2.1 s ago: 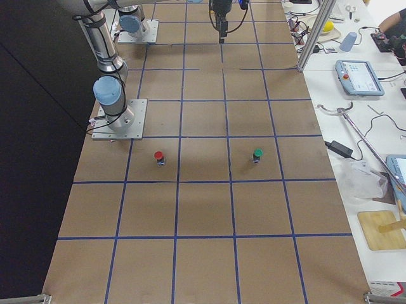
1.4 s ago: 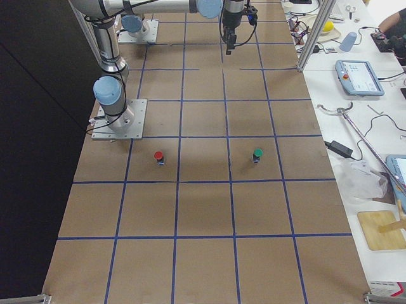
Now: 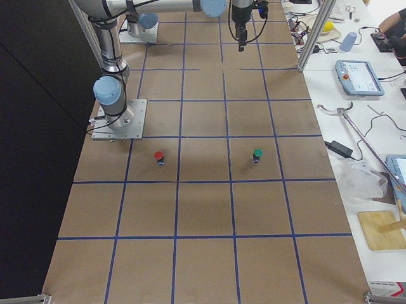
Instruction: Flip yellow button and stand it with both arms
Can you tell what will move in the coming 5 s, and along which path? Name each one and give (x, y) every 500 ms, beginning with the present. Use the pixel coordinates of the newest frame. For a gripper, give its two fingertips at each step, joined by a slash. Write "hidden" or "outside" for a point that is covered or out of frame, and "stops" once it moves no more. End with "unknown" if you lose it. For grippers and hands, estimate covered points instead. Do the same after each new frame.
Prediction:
robot's left gripper: (216, 2)/(211, 7) (215, 6)/(209, 10) (214, 7)/(211, 9) (216, 3)/(213, 5) (214, 2)/(211, 3) (210, 1)/outside outside outside outside stops
robot's right gripper: (237, 41)/(239, 54) (226, 44)/(227, 57) (220, 40)/(221, 53) (219, 38)/(220, 51) (215, 36)/(216, 49) (223, 37)/(222, 50) (220, 44)/(215, 59) (214, 34)/(201, 49) (211, 14)/(194, 23) outside/(189, 1) outside

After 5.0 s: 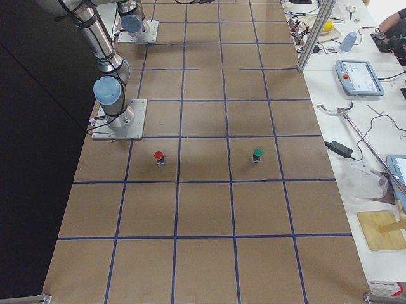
yellow push button: hidden hidden hidden hidden hidden hidden (206, 1) (200, 24) (194, 49) (198, 78) (203, 107)
robot's left gripper: outside outside outside outside outside outside outside (207, 6)/(206, 2) (209, 2)/(207, 5) outside outside
robot's right gripper: outside outside outside outside outside outside (211, 3)/(204, 9) (202, 29)/(200, 35) (201, 51)/(203, 57) (207, 76)/(212, 80) (209, 100)/(216, 103)

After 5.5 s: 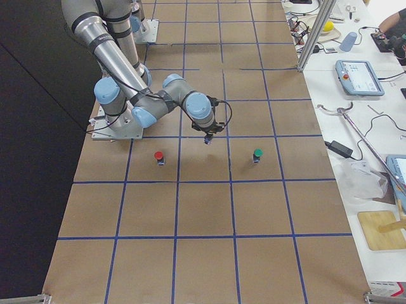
yellow push button: (208, 138) (205, 145) (202, 152) (199, 157) hidden hidden (199, 155) stops
robot's right gripper: (206, 130)/(215, 131) (202, 144)/(210, 143) (198, 146)/(206, 145) (197, 152)/(205, 151) (196, 150)/(208, 149) (198, 148)/(217, 149) (214, 126)/(235, 129) (234, 78)/(254, 85) (236, 49)/(250, 60) (232, 41)/(241, 53) (232, 40)/(234, 52)

